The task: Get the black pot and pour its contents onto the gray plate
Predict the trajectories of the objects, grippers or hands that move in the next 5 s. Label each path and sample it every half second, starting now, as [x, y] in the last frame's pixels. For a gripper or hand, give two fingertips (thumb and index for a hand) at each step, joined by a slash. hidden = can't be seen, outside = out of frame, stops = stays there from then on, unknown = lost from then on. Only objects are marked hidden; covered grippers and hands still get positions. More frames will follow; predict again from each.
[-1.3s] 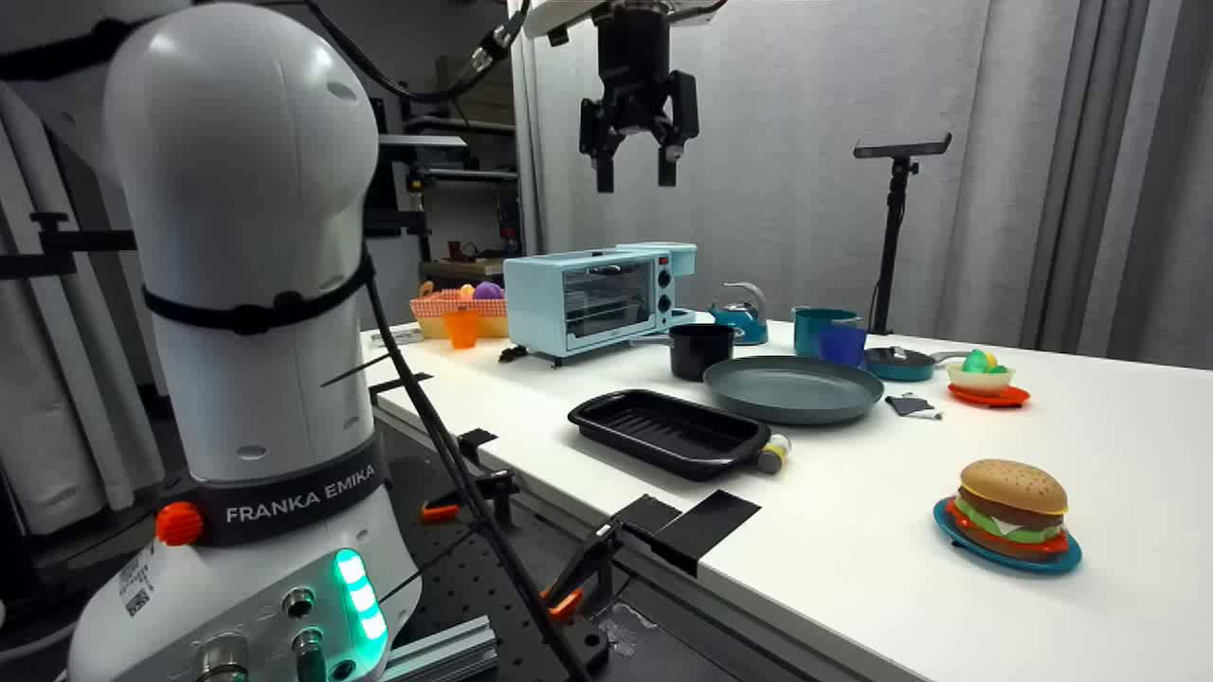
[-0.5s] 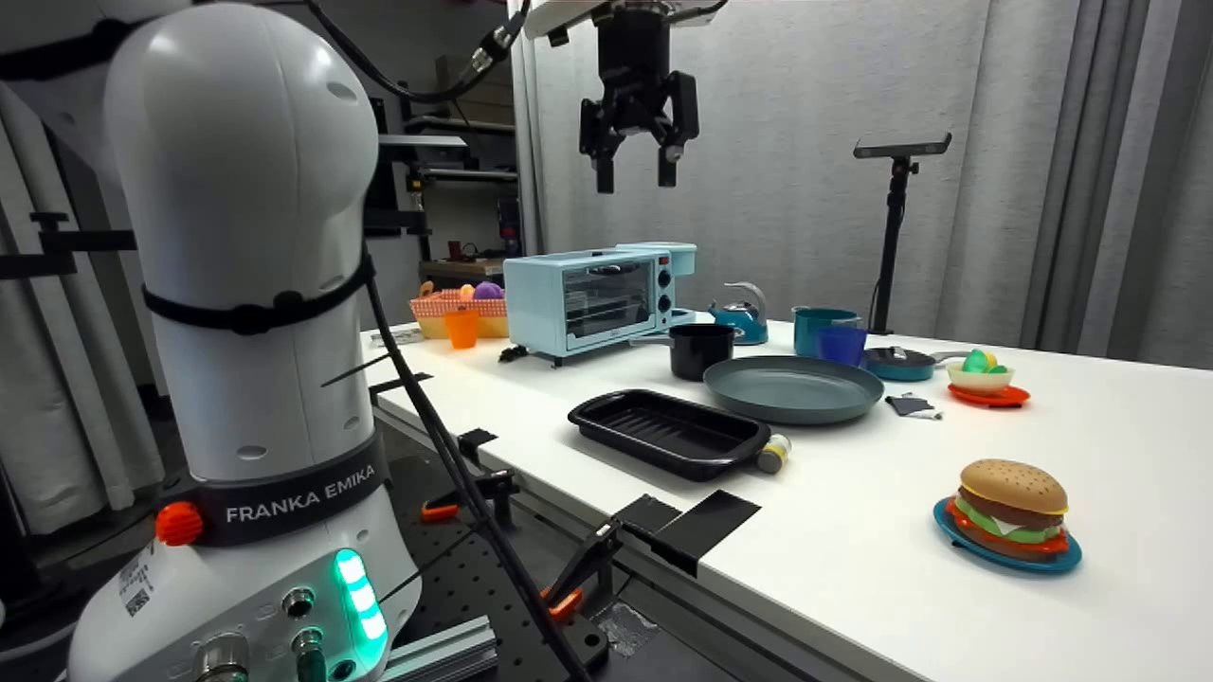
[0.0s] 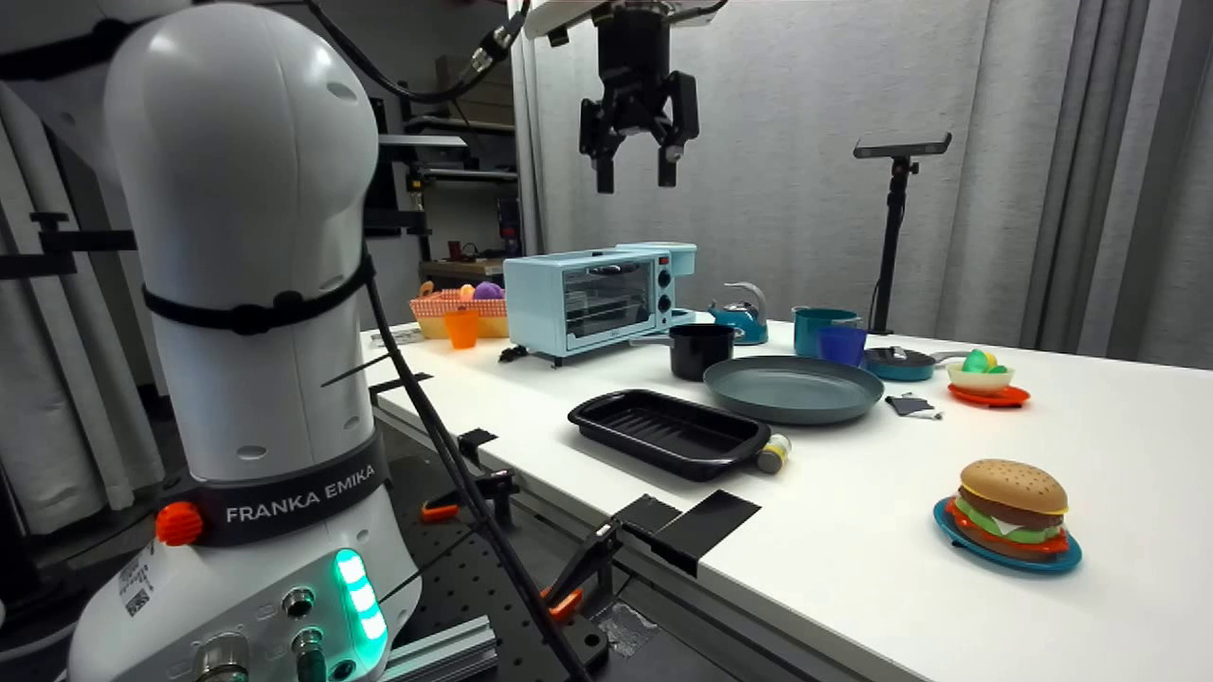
human hand: outside outside outside outside outside outside [4, 220]/[40, 239] [9, 240]/[51, 264] [23, 248]/[81, 267] [31, 260]/[100, 275] [32, 278]/[106, 289]
gripper: [668, 185]/[611, 193] [668, 185]/[611, 193] [667, 191]/[610, 199] [655, 214]/[597, 221] [628, 232]/[574, 235] [601, 272]/[557, 269] [613, 292]/[578, 285] [628, 304]/[598, 294] [648, 317]/[621, 308] [649, 322]/[626, 313] [659, 330]/[641, 321]

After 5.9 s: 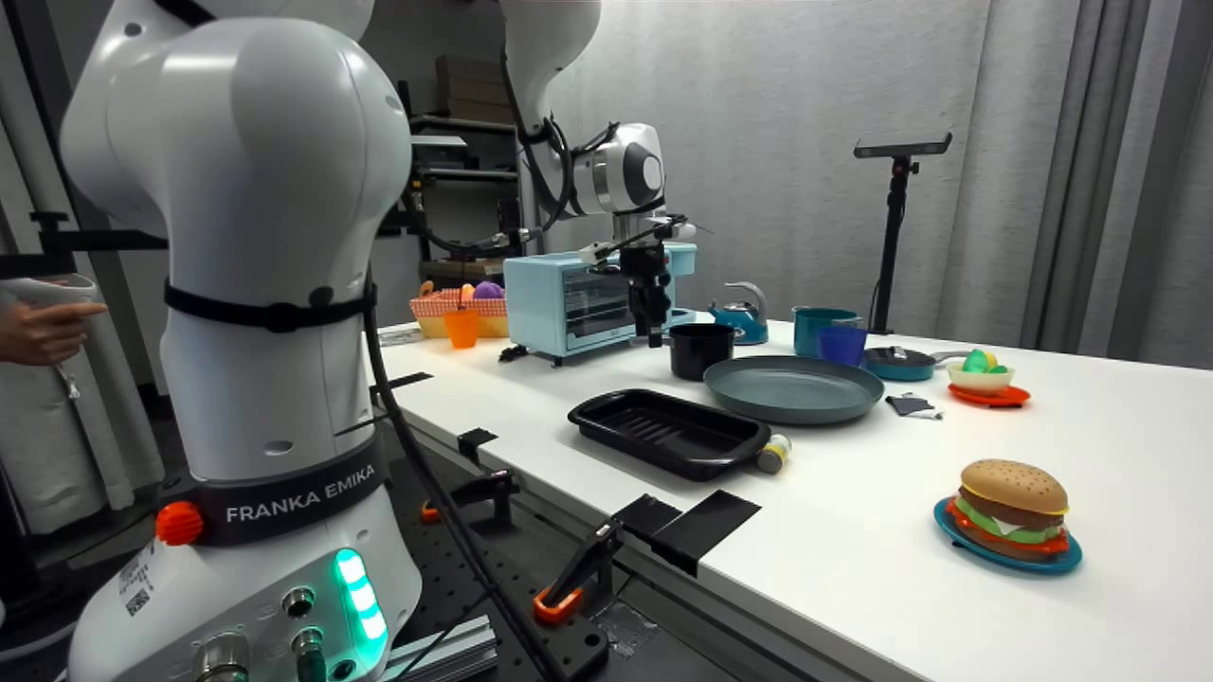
black pot: [701, 350] [701, 350] [704, 346] [711, 325] [724, 314] [735, 314] [741, 310] [754, 298] [763, 282] [765, 269] [768, 257]
human hand: [34, 297]/[108, 307] [32, 292]/[104, 300] [16, 256]/[74, 270] [2, 238]/[28, 256] [0, 257]/[25, 277] [2, 280]/[35, 298] [4, 301]/[32, 316] [0, 325]/[13, 337] [0, 343]/[13, 356] outside outside
gripper: [656, 346]/[643, 338] [656, 353]/[650, 349] [659, 349]/[655, 347] [664, 329]/[659, 326] [672, 316]/[668, 312] [689, 321]/[686, 315] [686, 310]/[684, 301] [705, 302]/[703, 291] [709, 285]/[707, 272] [704, 267]/[703, 252] [697, 255]/[698, 239]

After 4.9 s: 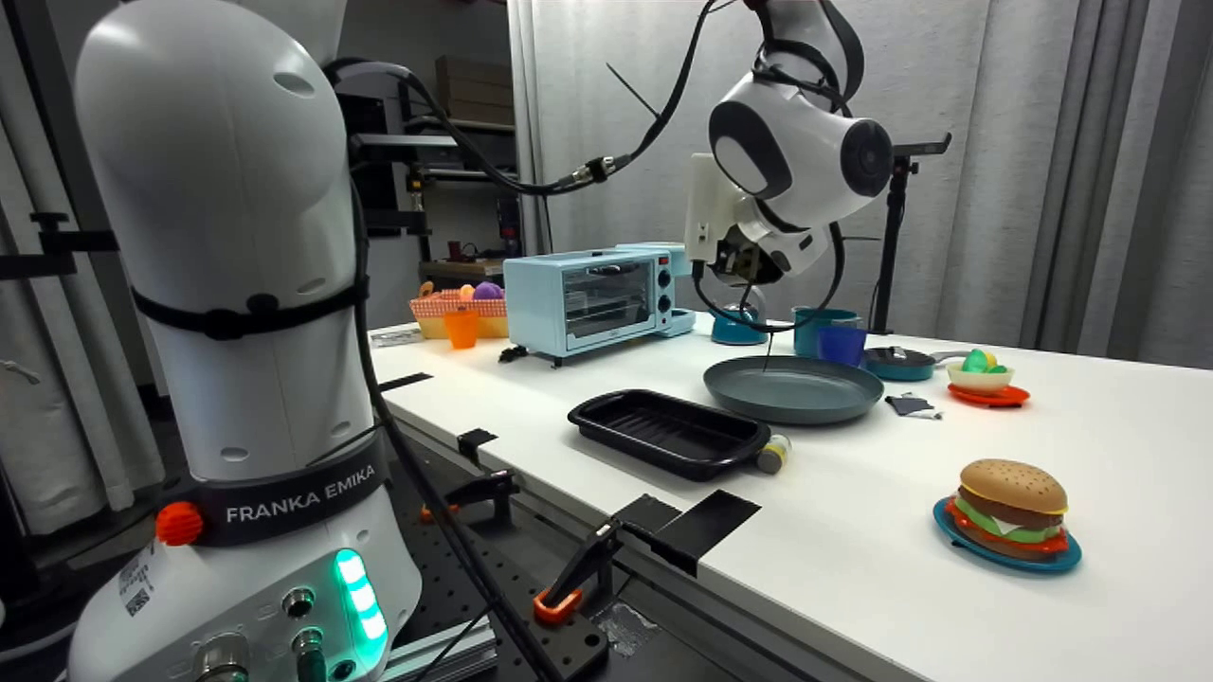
black pot: [768, 258] hidden hidden hidden hidden hidden hidden hidden hidden hidden [707, 273]
yellow toy fry: hidden hidden hidden hidden hidden [631, 379] [616, 385] [594, 395] [572, 404] stops
gripper: [698, 256]/[699, 240] [698, 247]/[701, 230] [697, 235]/[701, 218] [698, 226]/[704, 209] [695, 219]/[702, 203] [695, 220]/[702, 203] [694, 219]/[702, 203] [694, 220]/[702, 204] [693, 224]/[700, 208] [680, 252]/[684, 235] [639, 275]/[639, 260]

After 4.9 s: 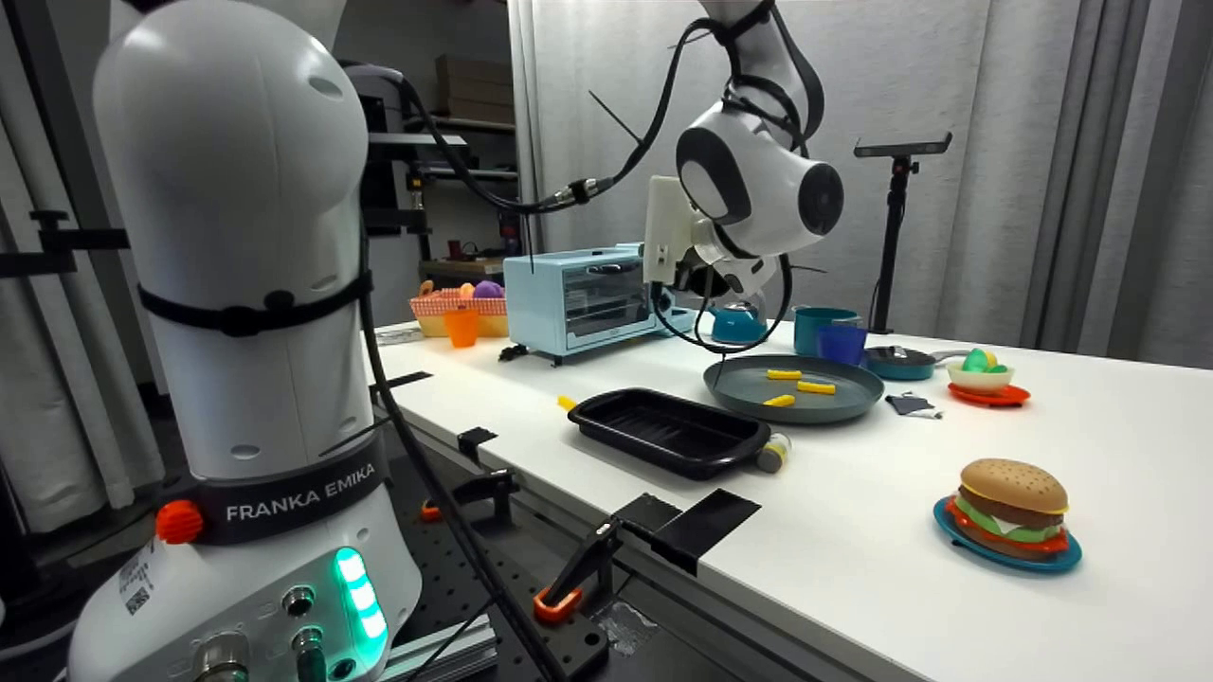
black pot: [715, 269] [688, 283] [672, 297] [665, 310] [662, 323] [656, 334] [665, 347] [676, 348] stops
human hand: outside outside outside outside outside [2, 282]/[36, 295] [35, 304]/[91, 308] [52, 311]/[117, 315] [52, 307]/[124, 304] [33, 282]/[92, 284] [14, 256]/[59, 264]
gripper: [649, 270]/[650, 254] [630, 291]/[628, 277] [636, 303]/[629, 292] [629, 319]/[619, 311] [633, 330]/[620, 324] [632, 340]/[619, 337] [644, 351]/[631, 349] [658, 354]/[645, 352] [665, 352]/[649, 350] [680, 350]/[640, 344] [680, 340]/[638, 335]

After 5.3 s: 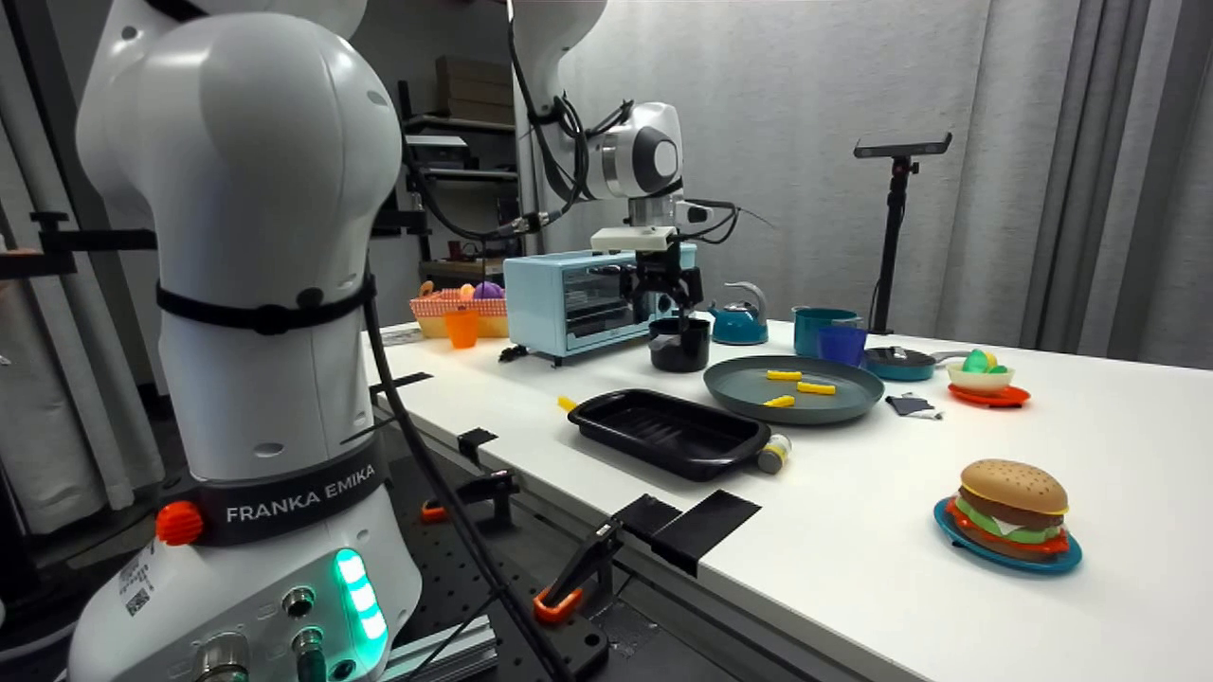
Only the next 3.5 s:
gripper: [682, 329]/[640, 324] [690, 318]/[647, 315] [700, 309]/[657, 307] [716, 306]/[670, 306] stops

